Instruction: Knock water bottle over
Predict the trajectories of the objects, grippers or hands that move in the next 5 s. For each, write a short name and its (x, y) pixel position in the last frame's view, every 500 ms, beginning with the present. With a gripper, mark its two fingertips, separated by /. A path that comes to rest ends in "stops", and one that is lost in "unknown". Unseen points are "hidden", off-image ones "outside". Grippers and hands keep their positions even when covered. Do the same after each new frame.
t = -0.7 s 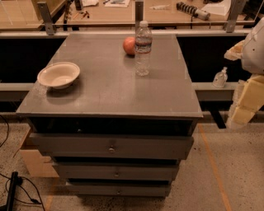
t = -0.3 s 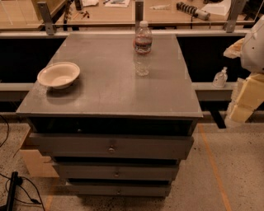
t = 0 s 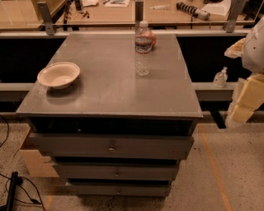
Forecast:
clear plastic water bottle: (143, 49) (143, 49) (143, 49) (143, 49) (143, 49) (143, 49) (143, 49) (139, 50) (125, 53) (117, 50) (115, 61)
red apple: (148, 40) (167, 35) hidden (197, 170) hidden hidden hidden hidden hidden hidden hidden
robot gripper with yellow fingers: (232, 124)/(226, 54) (201, 106)/(210, 53) (178, 86)/(198, 45) (165, 71)/(192, 37) (157, 71)/(186, 38) (146, 72)/(174, 40) (134, 70)/(159, 42) (126, 66)/(145, 44) (123, 60)/(131, 48) (117, 57)/(121, 42) (117, 68)/(118, 52)

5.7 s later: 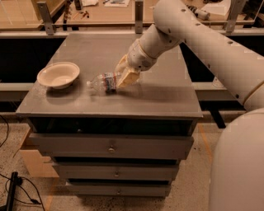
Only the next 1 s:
robot gripper with yellow fingers: (118, 87)/(115, 71) (120, 89)/(117, 68) (126, 95)/(120, 60)

